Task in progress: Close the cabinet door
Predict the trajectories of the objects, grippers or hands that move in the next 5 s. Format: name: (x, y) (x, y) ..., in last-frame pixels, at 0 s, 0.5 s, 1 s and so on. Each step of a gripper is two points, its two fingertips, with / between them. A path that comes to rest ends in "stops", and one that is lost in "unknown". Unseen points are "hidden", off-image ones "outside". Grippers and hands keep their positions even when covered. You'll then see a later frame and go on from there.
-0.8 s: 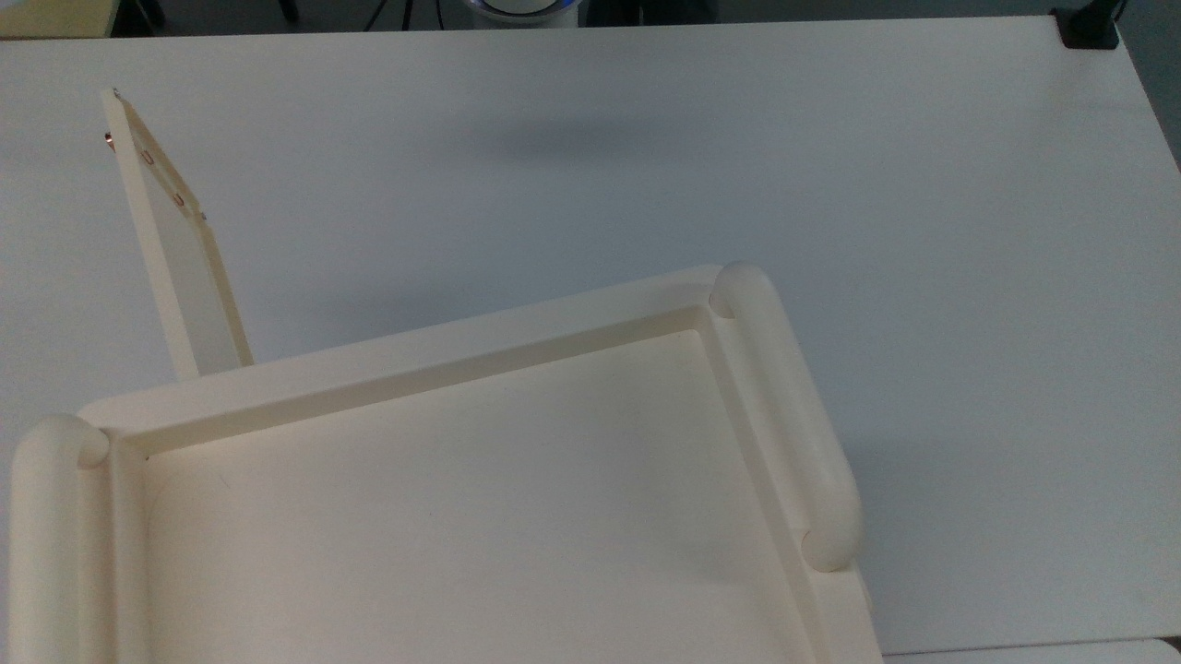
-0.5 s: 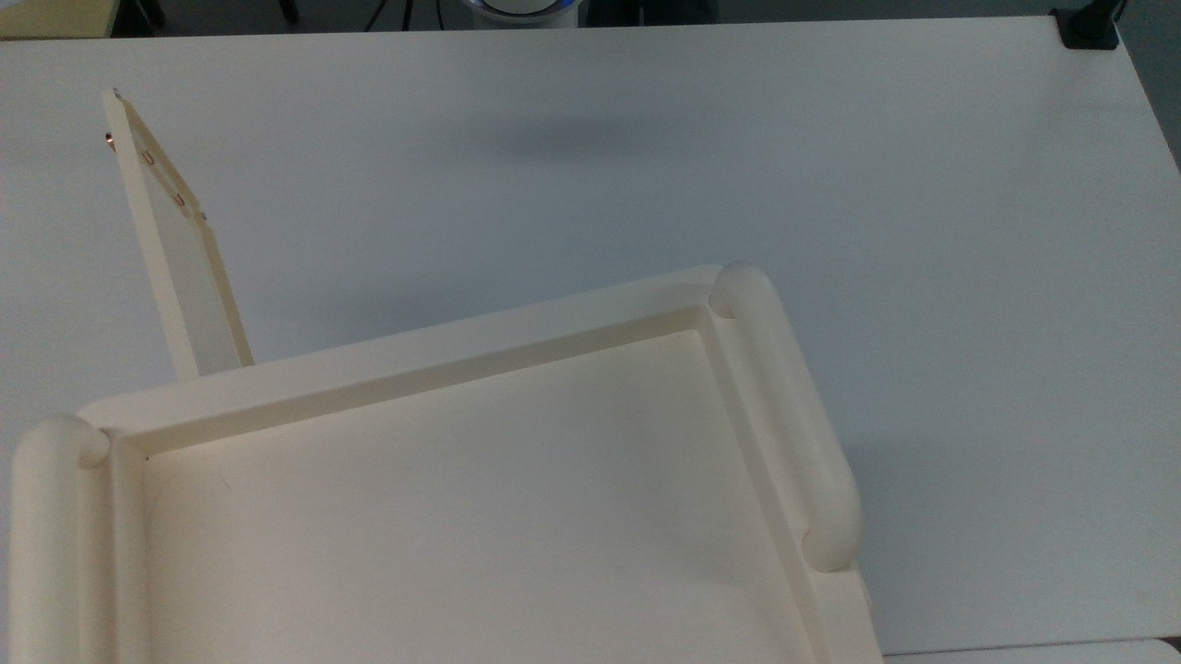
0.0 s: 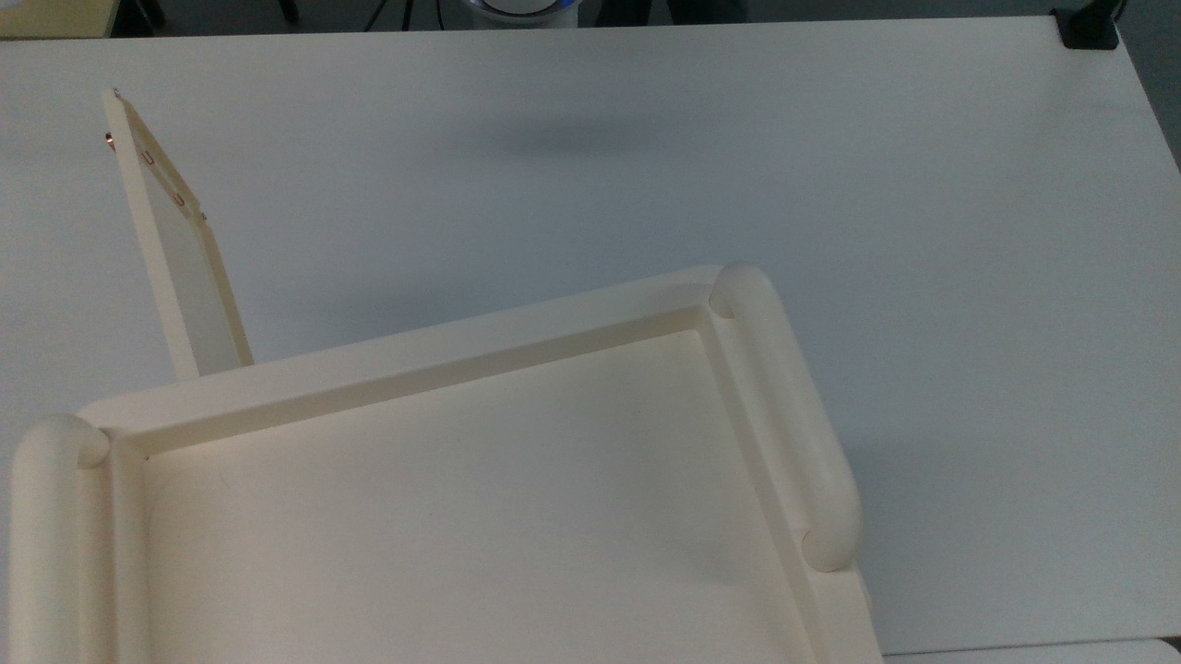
cream cabinet door: (186, 266) (186, 266) (186, 266) (186, 266) (186, 266) (195, 266) (244, 259) (371, 280) hidden hidden hidden
gripper: outside outside (349, 51)/(364, 50) (159, 94)/(173, 96) (47, 167)/(55, 172) (35, 168)/(42, 173) (153, 193)/(158, 196) (337, 242)/(341, 242) (469, 289)/(474, 289) (588, 346)/(595, 346) (597, 373)/(604, 372)

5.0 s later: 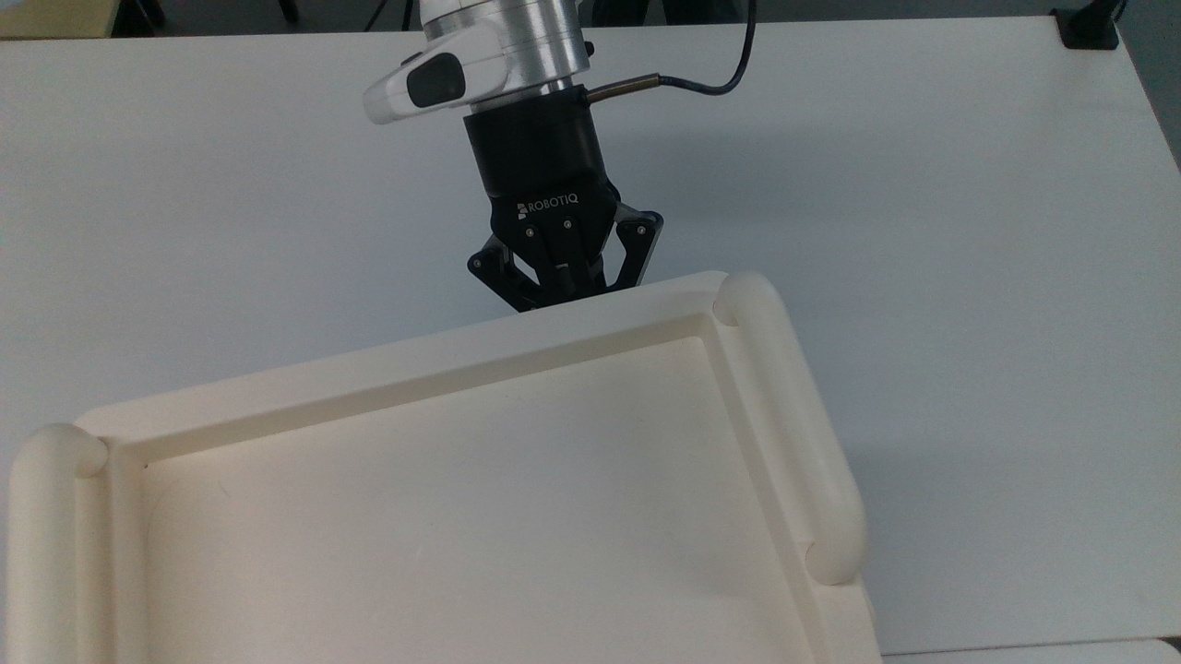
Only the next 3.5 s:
cream plastic cabinet: (458, 511) (461, 514) (479, 522) (491, 524) stops
gripper: (597, 372)/(604, 371) (602, 371)/(608, 370) (648, 401)/(654, 400) (658, 406)/(665, 405) (623, 346)/(631, 344) (488, 167)/(499, 166) (390, 92)/(464, 94) (337, 49)/(440, 54)

